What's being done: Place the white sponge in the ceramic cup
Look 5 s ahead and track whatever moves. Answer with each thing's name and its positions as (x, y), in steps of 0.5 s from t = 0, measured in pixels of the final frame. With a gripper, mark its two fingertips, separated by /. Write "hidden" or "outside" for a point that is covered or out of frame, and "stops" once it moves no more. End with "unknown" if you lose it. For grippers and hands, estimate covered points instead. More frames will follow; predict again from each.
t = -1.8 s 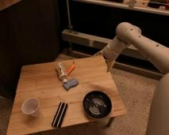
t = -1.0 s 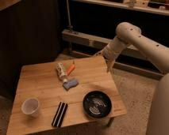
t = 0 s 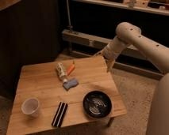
robot's right gripper: (106, 71)/(93, 58) (106, 71)/(93, 58) (104, 70)/(91, 56) (96, 71)/(87, 56) (91, 73)/(82, 58) (85, 76)/(74, 64) (83, 81)/(72, 70) (80, 85)/(68, 75) (79, 84)/(67, 75) (80, 86)/(68, 77) (80, 86)/(68, 78)

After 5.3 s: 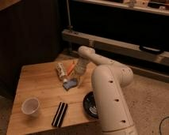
blue-gray sponge: (70, 84) (72, 83) (74, 83) (86, 75) (83, 73) (77, 75) (76, 75) (73, 77) (65, 79) (55, 82) (44, 89)
white patterned bottle: (62, 72) (62, 72) (63, 72) (69, 70) (70, 80) stops
robot's right gripper: (77, 85)/(69, 80) (74, 83)/(73, 82) (79, 79)/(78, 79) (90, 73)/(89, 72) (86, 71)/(86, 71) (81, 72)/(80, 72) (80, 73)/(79, 72) (78, 74)/(77, 73) (69, 76)/(68, 75) (59, 79)/(58, 78) (49, 85)/(48, 84)

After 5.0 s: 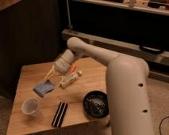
blue-gray sponge: (44, 89) (37, 92) (31, 95) (29, 99) (28, 97) (27, 98) (26, 99) (25, 102) (24, 105) (25, 105) (26, 103)
robot's right gripper: (49, 85)/(48, 84) (40, 89)/(39, 89) (36, 91)/(34, 91) (33, 95)/(31, 95) (34, 92)/(33, 92) (33, 92)/(32, 92) (32, 95)/(30, 94) (28, 100)/(27, 100) (28, 102)/(26, 101) (29, 101)/(27, 101) (31, 99)/(30, 98)

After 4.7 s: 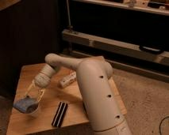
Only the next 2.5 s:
blue-gray sponge: (25, 105) (27, 102) (27, 102) (27, 101) (28, 101) (29, 103)
robot's right gripper: (30, 100)/(29, 100) (31, 99)/(30, 98) (32, 98)/(31, 97) (32, 98)/(30, 97) (38, 101)/(25, 94) (42, 101)/(22, 91)

